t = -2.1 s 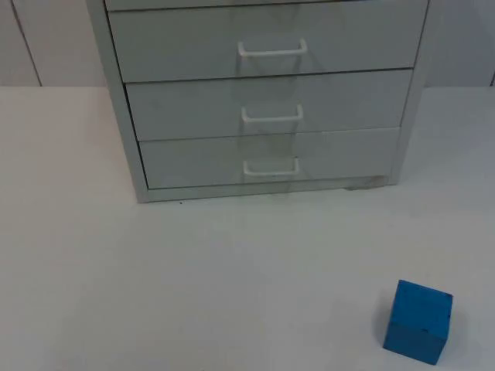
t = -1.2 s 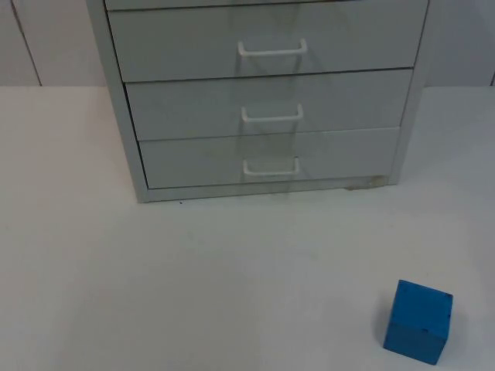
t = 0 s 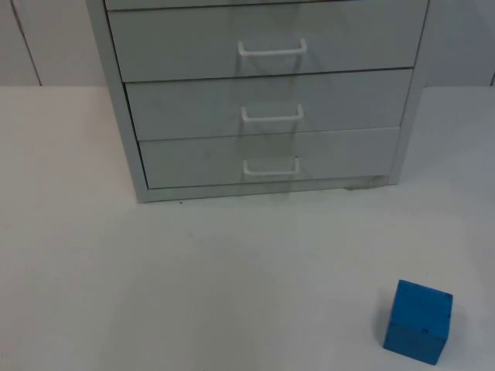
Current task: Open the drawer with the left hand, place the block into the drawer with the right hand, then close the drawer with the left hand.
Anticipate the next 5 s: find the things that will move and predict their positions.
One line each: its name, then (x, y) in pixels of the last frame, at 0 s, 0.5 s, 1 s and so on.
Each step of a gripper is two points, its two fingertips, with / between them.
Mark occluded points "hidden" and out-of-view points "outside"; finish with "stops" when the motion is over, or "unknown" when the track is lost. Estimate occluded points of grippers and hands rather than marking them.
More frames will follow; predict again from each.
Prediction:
gray drawer with white handle: (271, 158) (271, 158) (271, 158) (271, 158) (271, 158) (271, 158) (271, 158) (271, 158) (271, 159) (271, 163) (272, 169)
robot's left gripper: outside outside/(53, 251) (76, 249)/(144, 275) (181, 179)/(211, 218) (225, 187)/(236, 227) (262, 182)/(269, 221) (274, 167)/(278, 205) (268, 170)/(271, 205) (274, 177)/(277, 205) (274, 189)/(274, 193) (276, 215)/(276, 218)

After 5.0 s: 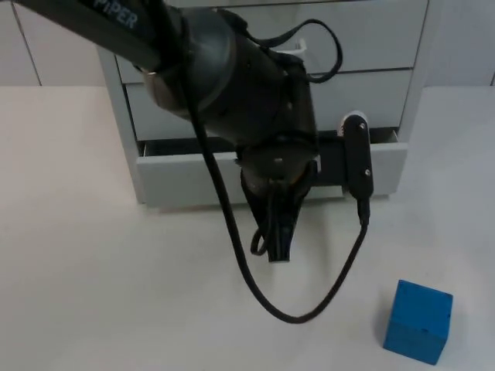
gray drawer with white handle: (272, 169) (275, 188) (278, 207) (281, 217) stops
robot's left gripper: (276, 215)/(276, 218) (283, 271)/(283, 274) (286, 309)/(287, 313) (285, 311)/(296, 364) (284, 297)/(297, 355) (288, 232)/(310, 292) (253, 210)/(287, 264) (80, 159)/(133, 188) outside outside outside

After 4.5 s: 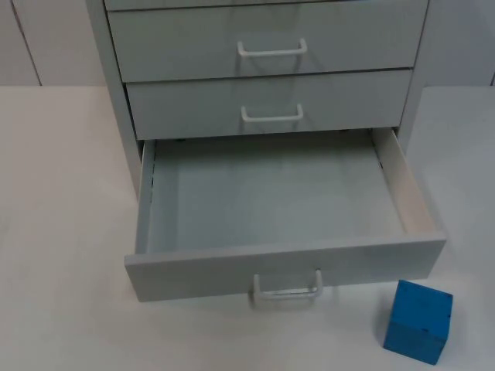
blue block: (418, 322) (418, 322) (418, 322) (418, 322) (418, 322) (418, 322) (418, 322) (418, 322) (418, 322) (415, 323) (406, 299)
robot's right gripper: outside outside outside (451, 364)/outside (404, 360)/(441, 279) outside/(437, 295) (409, 366)/(437, 285) (409, 358)/(438, 279) (410, 366)/(439, 289) (418, 363)/(437, 314) (408, 337)/(429, 294)

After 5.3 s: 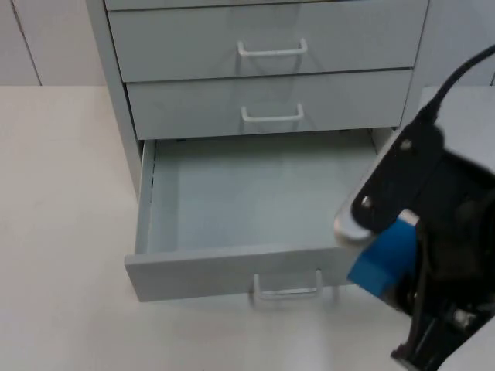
blue block: (394, 260) (428, 210) (443, 112) (356, 148) (334, 194) (330, 210) stops
robot's right gripper: (397, 287)/(426, 243) (423, 240)/(468, 208) (430, 130)/(482, 122) (343, 171)/(384, 160) (316, 209)/(353, 201) (310, 226)/(360, 214) (314, 163)/(373, 160) (393, 199)/(459, 193) (446, 218)/outside outside outside

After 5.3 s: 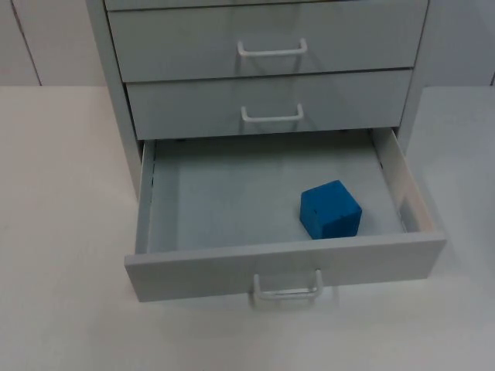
blue block: (330, 211) (330, 211) (330, 211) (330, 211) (330, 211) (330, 211) (330, 211) (330, 211) (330, 211) (330, 211) (327, 198)
robot's left gripper: outside outside outside outside outside outside (59, 195)/(59, 195) (188, 236)/(188, 236) (254, 276)/(254, 276) (284, 294)/(284, 294) (290, 273)/(290, 273)

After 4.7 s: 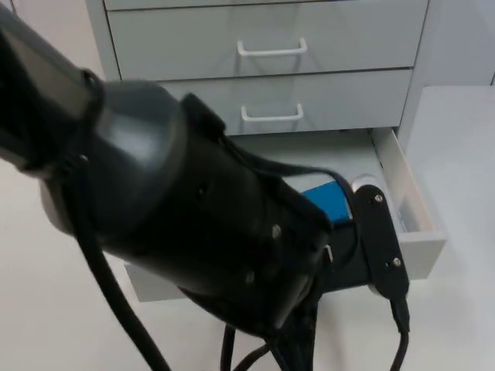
blue block: (330, 211) (325, 189) (320, 166) (316, 148) hidden hidden hidden hidden hidden hidden hidden
gray drawer with white handle: (282, 216) (279, 202) (277, 187) (274, 174) (271, 162) stops
robot's left gripper: (286, 288)/(286, 288) (297, 272)/(297, 272) (274, 235)/(274, 235) (220, 186)/(220, 186) (219, 174)/(219, 174) (217, 164)/(217, 164) (239, 186)/(239, 186) (247, 167)/(247, 167) (71, 81)/(71, 81) outside outside

